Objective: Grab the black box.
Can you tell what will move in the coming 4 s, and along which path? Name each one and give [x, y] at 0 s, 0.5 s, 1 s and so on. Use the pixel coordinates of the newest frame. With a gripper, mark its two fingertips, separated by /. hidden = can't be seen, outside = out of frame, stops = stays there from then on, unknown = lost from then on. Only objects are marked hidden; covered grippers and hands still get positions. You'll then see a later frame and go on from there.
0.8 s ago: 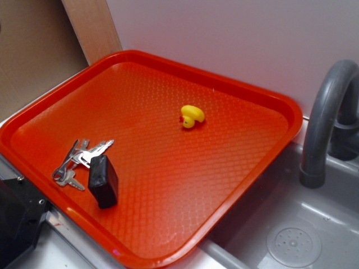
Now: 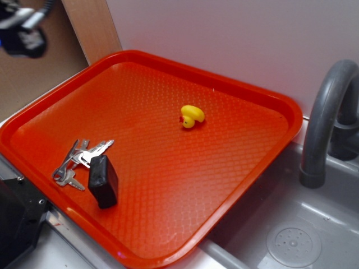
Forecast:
black box: [103, 182] [103, 182] [103, 182] [103, 182] [103, 182] [103, 182] [102, 182] [87, 156] [66, 50]
robot's right gripper: outside/[35, 53] [54, 119]/[102, 114] [86, 156]/[132, 156] [74, 180]/[121, 185] [47, 171]/[95, 174] [69, 178]/[115, 181] [83, 185]/[128, 190] [84, 178]/[113, 185] [68, 53]/[88, 61]

